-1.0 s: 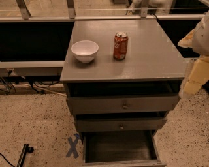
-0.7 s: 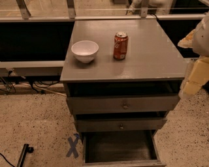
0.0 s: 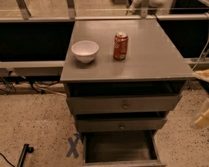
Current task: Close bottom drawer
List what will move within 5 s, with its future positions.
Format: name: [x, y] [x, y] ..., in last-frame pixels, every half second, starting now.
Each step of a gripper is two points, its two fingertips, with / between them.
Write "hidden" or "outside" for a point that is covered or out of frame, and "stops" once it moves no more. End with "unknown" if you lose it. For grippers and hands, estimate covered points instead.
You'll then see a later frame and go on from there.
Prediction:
robot gripper with yellow fingers: [193, 74]/[191, 126] outside outside outside [163, 115]/[162, 165] [147, 123]/[146, 166] [153, 124]/[152, 166] [161, 129]/[159, 166] [168, 137]/[167, 166] [164, 139]/[162, 166] [151, 142]/[148, 166]

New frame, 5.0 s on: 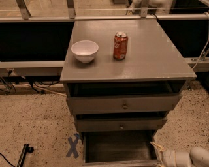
gray wooden drawer: [120, 150] [120, 150] [120, 150] [120, 150] [120, 150] [120, 150] [120, 149] [120, 145] [119, 139] [118, 133] [118, 130]
robot gripper with yellow fingers: [151, 142]/[148, 166] [143, 151]/[142, 166] [141, 160]/[141, 164] [141, 165]/[141, 166] outside outside [137, 166]/[137, 166] [135, 161]/[135, 162] [132, 153]/[132, 155] [128, 145]/[128, 147] [126, 141]/[126, 142]

